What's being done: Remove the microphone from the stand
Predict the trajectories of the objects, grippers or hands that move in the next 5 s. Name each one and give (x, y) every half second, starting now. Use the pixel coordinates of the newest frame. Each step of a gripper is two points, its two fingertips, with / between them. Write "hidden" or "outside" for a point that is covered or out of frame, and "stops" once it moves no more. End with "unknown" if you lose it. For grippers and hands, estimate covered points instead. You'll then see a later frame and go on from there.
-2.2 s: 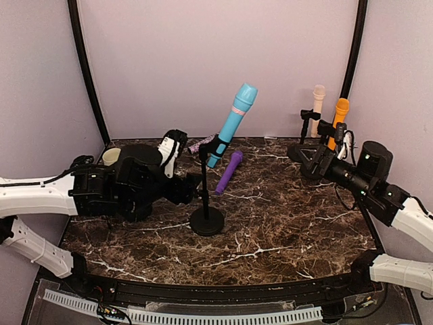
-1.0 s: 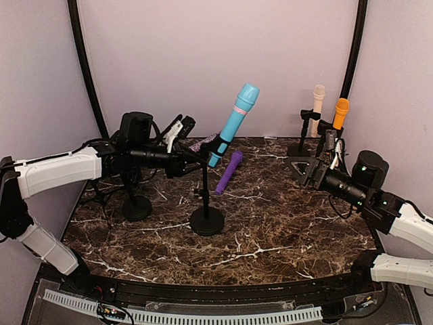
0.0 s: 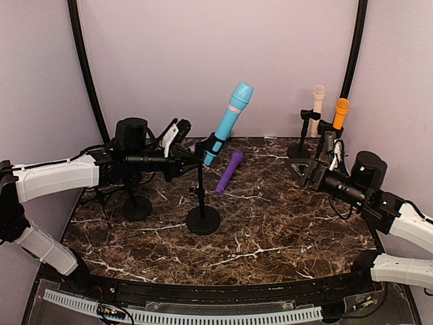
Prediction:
light blue microphone: (229, 123) (219, 116) (211, 111) (207, 110) stops
black round-base microphone stand: (202, 190) (198, 183) (195, 179) stops
left gripper: (202, 158)/(202, 164) (197, 155)/(196, 162) (197, 154)/(194, 162) (199, 159)/(196, 169) (195, 166)/(192, 181) (192, 173)/(189, 194) (192, 177)/(189, 198) (196, 179)/(193, 195) (199, 180)/(196, 192) (197, 180)/(195, 190) (196, 181)/(194, 188)
right gripper: (285, 160)/(288, 169) (285, 159)/(288, 168) (285, 159)/(288, 168) (285, 160)/(288, 169) (286, 160)/(290, 169) (288, 160)/(291, 169) (290, 159)/(293, 168) (291, 158)/(294, 168) (292, 158)/(296, 167) stops

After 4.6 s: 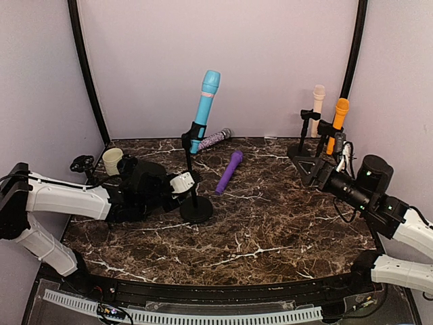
left gripper: (197, 180)/(195, 189) (196, 181)/(194, 188) (194, 181)/(193, 186) (193, 182)/(192, 187) (192, 183)/(191, 190) (191, 187)/(191, 195) (178, 171)/(190, 186) (176, 169)/(187, 181) (191, 183)/(192, 188) stops

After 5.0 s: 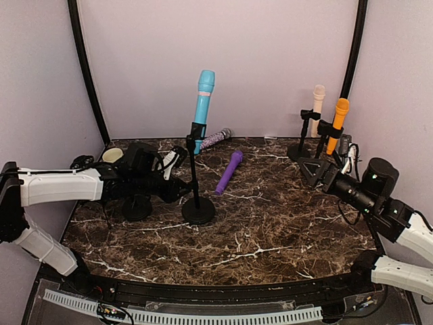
light blue microphone: (203, 110) (202, 110) (201, 111) (200, 111) (200, 112) (198, 112) (198, 111) (201, 110) (196, 111) (198, 112) (224, 121)
black round-base microphone stand: (195, 180) (196, 180) (197, 181) (198, 182) (199, 182) (198, 182) (199, 182) (200, 182) (198, 182) (200, 183) (216, 195)
left gripper: (192, 184)/(193, 188) (193, 184)/(193, 188) (195, 186)/(195, 189) (197, 187)/(197, 190) (197, 186)/(197, 189) (193, 174)/(195, 178) (195, 172)/(195, 177) (201, 170)/(200, 176) (199, 171)/(199, 176) (200, 172)/(200, 176) (217, 184)/(216, 189)
right gripper: (298, 158)/(300, 167) (298, 158)/(300, 167) (298, 158)/(300, 167) (298, 159)/(301, 167) (298, 159)/(301, 168) (298, 160)/(300, 169) (290, 161)/(293, 170) (294, 158)/(298, 167) (294, 158)/(297, 168) (288, 164)/(292, 172) (264, 183)/(266, 188)

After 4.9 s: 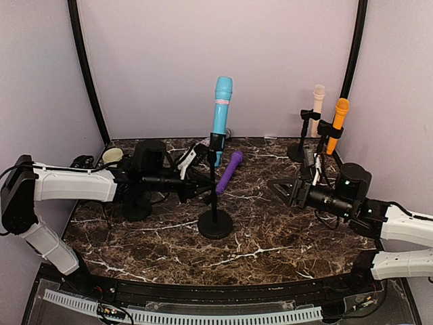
light blue microphone: (221, 120) (242, 129) (245, 130) (250, 131) (257, 132) (262, 128) (266, 128) stops
black round-base microphone stand: (214, 193) (227, 203) (227, 204) (226, 205) (227, 206) (237, 202) stops
left gripper: (214, 182)/(214, 188) (228, 193)/(228, 199) (229, 192)/(229, 199) (228, 188)/(231, 198) (208, 184)/(216, 192) (212, 188)/(215, 192) (226, 199)/(226, 203) (234, 201)/(234, 205) stops
right gripper: (268, 181)/(270, 187) (242, 189)/(243, 195) (229, 183)/(231, 191) (227, 180)/(229, 186) (229, 180)/(230, 186) (235, 178)/(236, 184) stops

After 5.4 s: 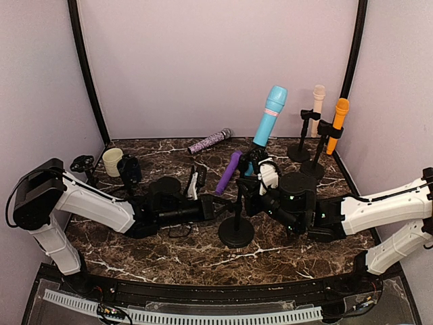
left gripper: (233, 202)/(232, 207) (223, 193)/(222, 197) (222, 191)/(222, 194) (227, 197)/(228, 201) (232, 200)/(232, 204) (233, 201)/(233, 206) (231, 202)/(231, 207) (229, 204)/(229, 209) (232, 206)/(232, 213) (235, 208)/(236, 216) (240, 207)/(241, 216)

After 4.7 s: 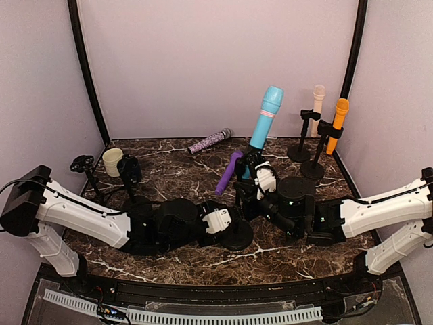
light blue microphone: (261, 131) (270, 130) (274, 128) (277, 127) (275, 128) (274, 128) (274, 128) (269, 130) (264, 132) (260, 132) (256, 133)
black round-base microphone stand: (238, 204) (244, 201) (248, 198) (248, 198) (244, 201) (242, 201) (242, 202) (240, 205) stops
left gripper: (237, 209)/(237, 218) (243, 205)/(243, 214) (247, 203)/(247, 212) (246, 203)/(246, 212) (240, 204)/(240, 215) (240, 204)/(240, 214) (240, 204)/(240, 214) (236, 208)/(236, 216) (227, 218)/(229, 225) (210, 209)/(219, 220) (199, 202)/(212, 215)
right gripper: (234, 183)/(235, 188) (241, 179)/(242, 184) (244, 177)/(246, 182) (245, 176)/(247, 181) (242, 177)/(244, 182) (241, 177)/(242, 183) (241, 177)/(242, 182) (238, 180)/(239, 186) (235, 184)/(236, 189) (234, 187)/(236, 192) (233, 189)/(235, 194)

